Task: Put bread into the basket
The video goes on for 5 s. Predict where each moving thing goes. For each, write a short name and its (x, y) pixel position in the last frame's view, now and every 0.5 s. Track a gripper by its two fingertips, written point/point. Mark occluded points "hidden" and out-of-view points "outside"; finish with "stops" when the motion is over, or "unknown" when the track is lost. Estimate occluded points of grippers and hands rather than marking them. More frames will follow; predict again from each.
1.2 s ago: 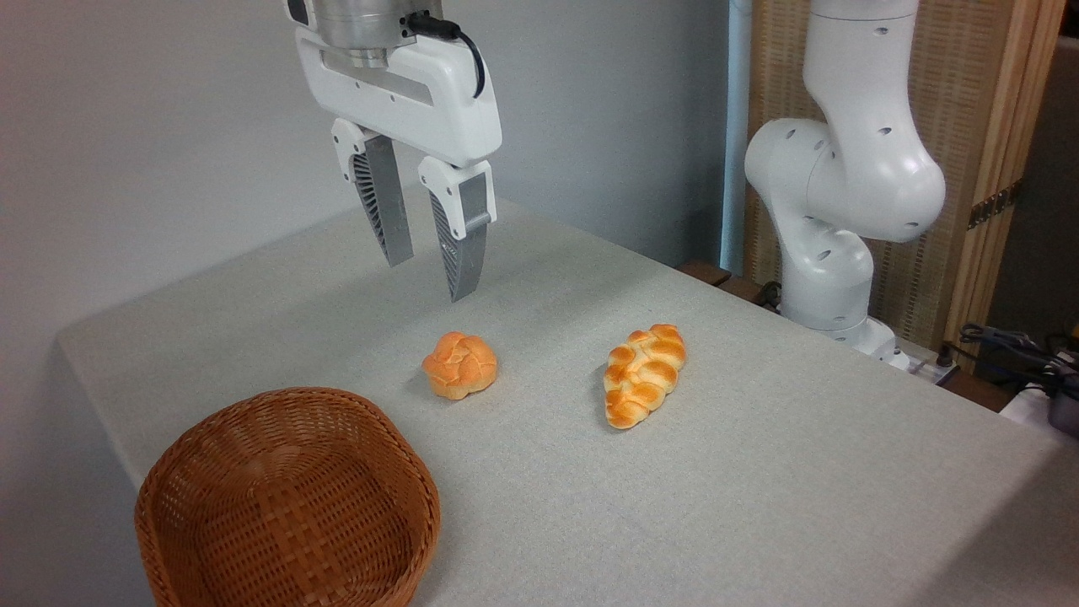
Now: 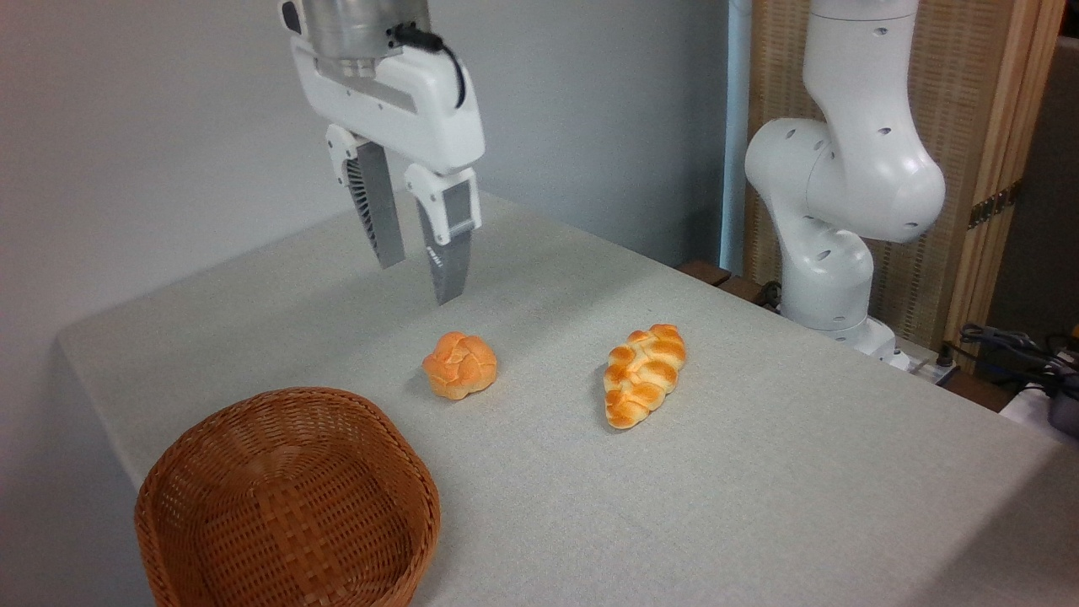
round knotted bread roll: (460, 364) (459, 363) (459, 363) (459, 361) (460, 361) (454, 350) (414, 337) (315, 390) (268, 443) (269, 458) (271, 465)
white gripper with grey fingers: (393, 263)/(448, 300) (418, 305)/(461, 339) (443, 347)/(474, 378) (449, 352)/(476, 380) (450, 356)/(474, 376) (444, 340)/(464, 355) (403, 323)/(424, 339) (309, 376)/(327, 395) (265, 429)/(278, 452) (254, 417)/(279, 453) (276, 382)/(317, 425)

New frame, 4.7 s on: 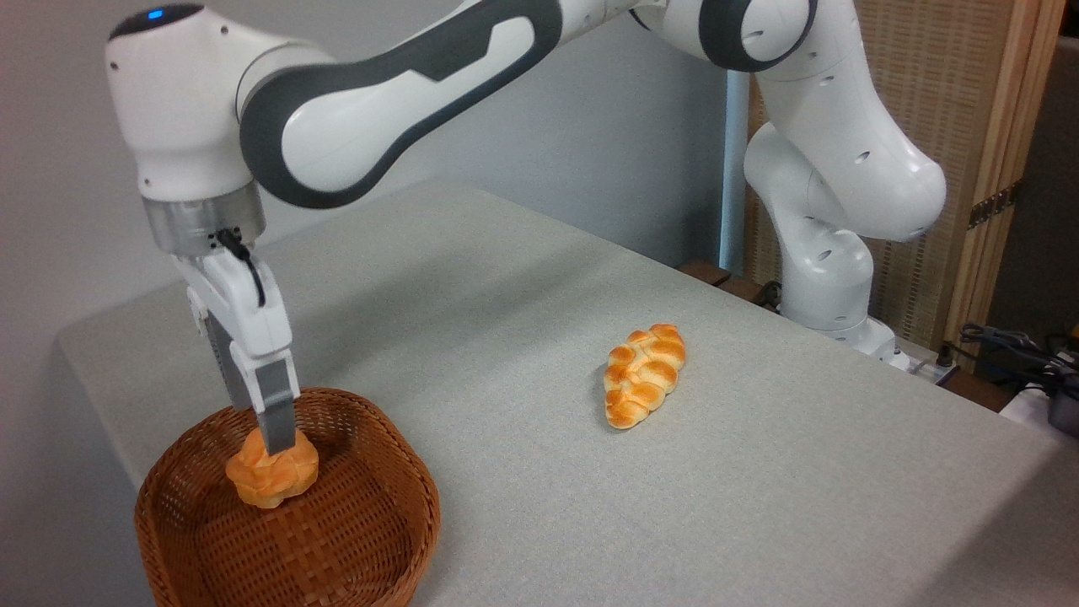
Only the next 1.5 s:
white gripper with grey fingers: (246, 406)/(282, 450) (297, 365)/(340, 407) (347, 324)/(398, 365) (398, 283)/(457, 322)

